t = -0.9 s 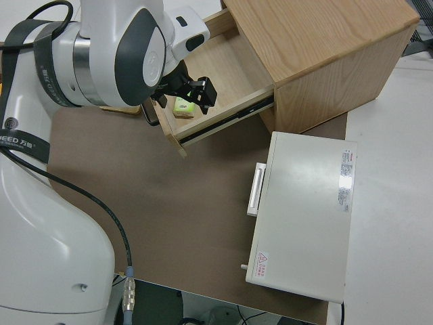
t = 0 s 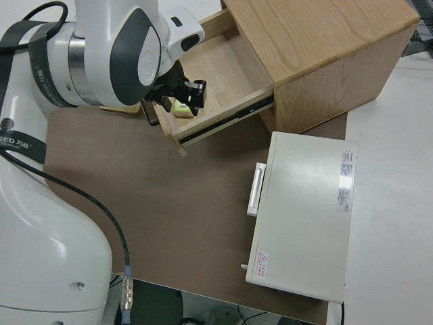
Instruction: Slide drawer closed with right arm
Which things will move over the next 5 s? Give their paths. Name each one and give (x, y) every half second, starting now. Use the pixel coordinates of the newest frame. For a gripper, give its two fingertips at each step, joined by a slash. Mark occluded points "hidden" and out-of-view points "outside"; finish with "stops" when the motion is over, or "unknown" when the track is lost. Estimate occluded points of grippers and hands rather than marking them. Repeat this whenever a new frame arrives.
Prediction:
wooden drawer with black handle: (205, 79) (205, 79) (205, 79) (205, 79) (205, 79) (205, 79) (205, 79) (205, 79) (205, 79) (208, 77) (218, 73)
green tissue pack: (185, 102) (185, 102) (185, 102) (185, 102) (185, 102) (185, 102) (185, 102) (185, 102) (185, 102) (188, 100) (197, 96)
black robot gripper: (168, 112)/(196, 116) (177, 115)/(187, 117) (167, 114)/(171, 114) (147, 110)/(151, 109) (112, 108)/(115, 106) (90, 112)/(93, 109) (81, 120)/(85, 117) (85, 123)/(89, 120) (106, 121)/(109, 118) (125, 117)/(128, 115) (142, 112)/(146, 110)

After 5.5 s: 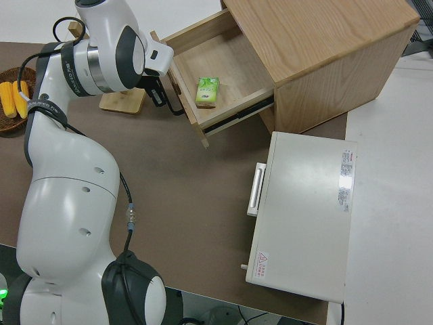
wooden drawer with black handle: (228, 68) (249, 58) (267, 50) (281, 44) (295, 38) (298, 36) stops
green tissue pack: (207, 92) (228, 81) (245, 73) hidden hidden hidden hidden hidden hidden hidden hidden
black robot gripper: (160, 106)/(164, 104) (184, 97)/(188, 95) (204, 93)/(208, 91) (221, 93)/(225, 91) (237, 92)/(241, 91) (231, 91)/(234, 90) (217, 89)/(220, 89) (203, 88)/(206, 88) (186, 99)/(194, 99) (169, 110)/(183, 111) (156, 118)/(174, 119)

